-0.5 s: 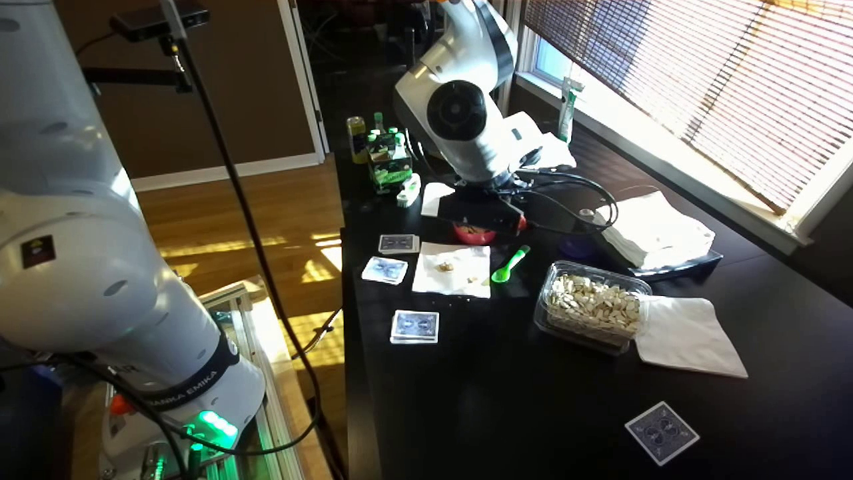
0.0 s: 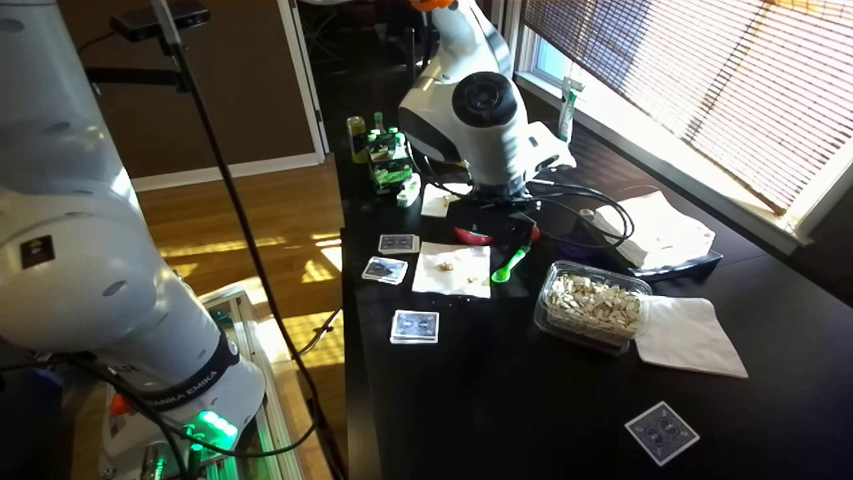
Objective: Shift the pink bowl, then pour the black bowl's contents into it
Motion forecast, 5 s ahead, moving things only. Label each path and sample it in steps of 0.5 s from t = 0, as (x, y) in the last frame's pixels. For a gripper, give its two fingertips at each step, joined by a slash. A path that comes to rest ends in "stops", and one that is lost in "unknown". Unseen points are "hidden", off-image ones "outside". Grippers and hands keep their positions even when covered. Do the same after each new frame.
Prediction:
black bowl with white interior: (480, 221) (477, 238) (475, 255) (475, 268) (474, 280) (470, 283) (467, 280) stops
gripper: (511, 216)/(507, 215) (505, 244)/(501, 243) (504, 247)/(501, 246) (505, 265)/(501, 264) (508, 278)/(504, 277) (500, 286)/(496, 285) stops

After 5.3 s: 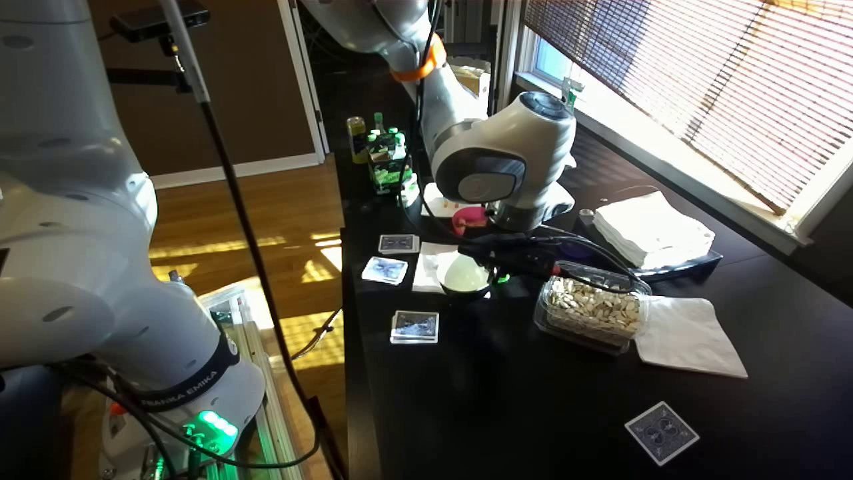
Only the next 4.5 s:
gripper: (496, 282)/(492, 281) (496, 283)/(492, 282) (493, 284)/(490, 283) (493, 284)/(490, 283) (498, 282)/(495, 281) (499, 282)/(495, 280) (500, 283)/(493, 280) (511, 286)/(483, 273) (520, 287)/(481, 266) (506, 301)/(471, 275)

